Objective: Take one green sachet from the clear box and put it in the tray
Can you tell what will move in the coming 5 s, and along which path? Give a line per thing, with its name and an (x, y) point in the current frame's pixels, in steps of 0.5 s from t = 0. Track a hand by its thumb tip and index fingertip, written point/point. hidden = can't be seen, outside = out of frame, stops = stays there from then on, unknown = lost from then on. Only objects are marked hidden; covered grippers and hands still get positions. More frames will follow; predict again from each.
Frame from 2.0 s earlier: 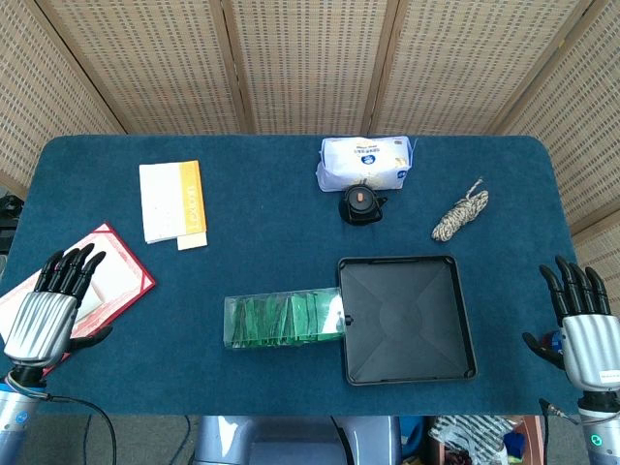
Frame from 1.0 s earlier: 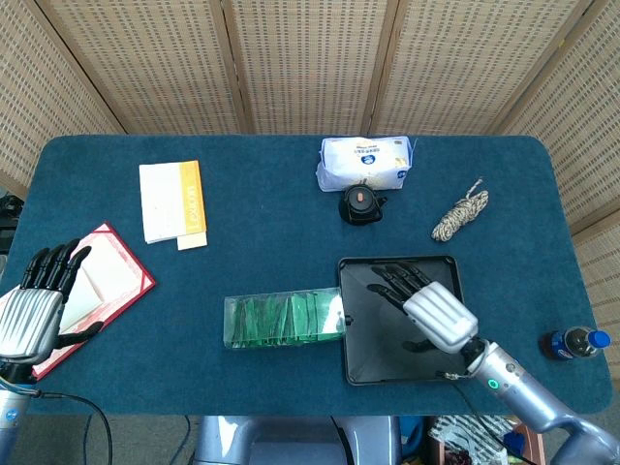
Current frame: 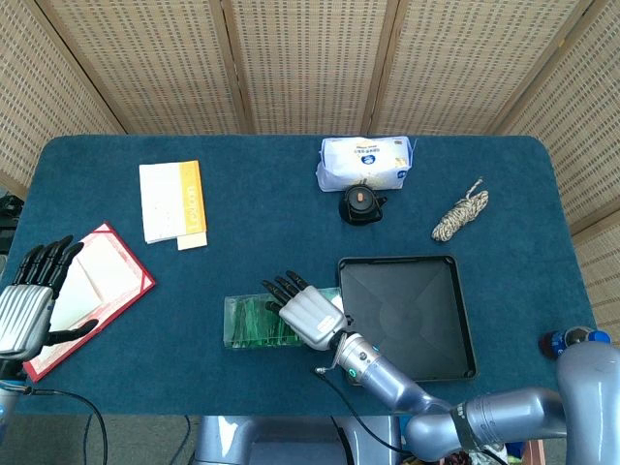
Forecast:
clear box with hinged lid: (284, 319) (284, 317) (275, 313) (273, 311) (272, 296) (273, 292) stops
left robot hand: (97, 321)/(83, 243) (97, 321)/(82, 243) (97, 321)/(82, 243) (97, 320)/(82, 241) (99, 319)/(86, 241) (103, 320)/(94, 243) (109, 325)/(103, 248) (112, 327)/(107, 250) stops
right robot hand: (297, 338)/(265, 305) (300, 336)/(271, 298) (294, 322)/(263, 291) (279, 295)/(249, 263) (261, 273)/(231, 243) (260, 275)/(229, 245) (272, 289)/(244, 258) (294, 316)/(271, 292) (283, 326)/(263, 307) (263, 326)/(244, 314) (261, 323)/(245, 307)

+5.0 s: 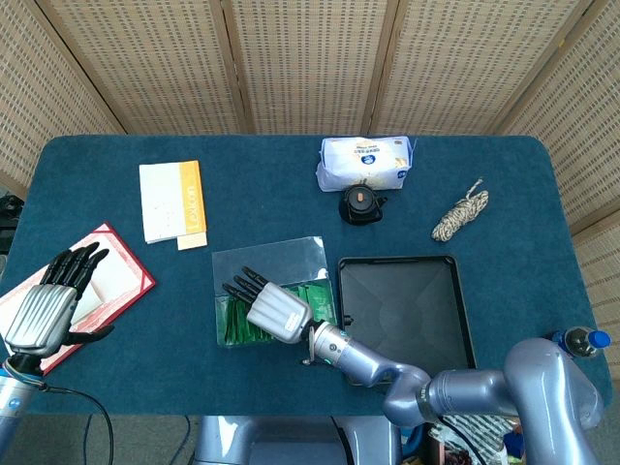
right robot hand: (261, 323)/(245, 307) (261, 320)/(246, 305) (260, 317)/(246, 303) (258, 310)/(245, 295) (258, 308)/(246, 294) (262, 307)/(251, 294) (263, 305)/(254, 293) (268, 301)/(260, 288) (276, 299)/(267, 285) (282, 301)/(274, 289) (284, 301)/(277, 290)

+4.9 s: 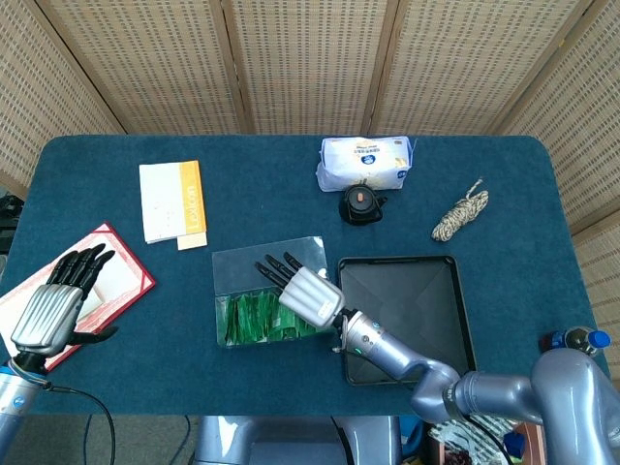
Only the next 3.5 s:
green sachet: (287, 314) (290, 312) (301, 305) (348, 296) (388, 294) (393, 301) (383, 301) (377, 300)
right robot hand: (283, 301)/(276, 291) (288, 299)/(281, 290) (299, 295)/(293, 288) (349, 280)/(342, 271) (395, 276)/(388, 266) (410, 287)/(403, 271) (450, 304)/(439, 258) (474, 314)/(461, 250)

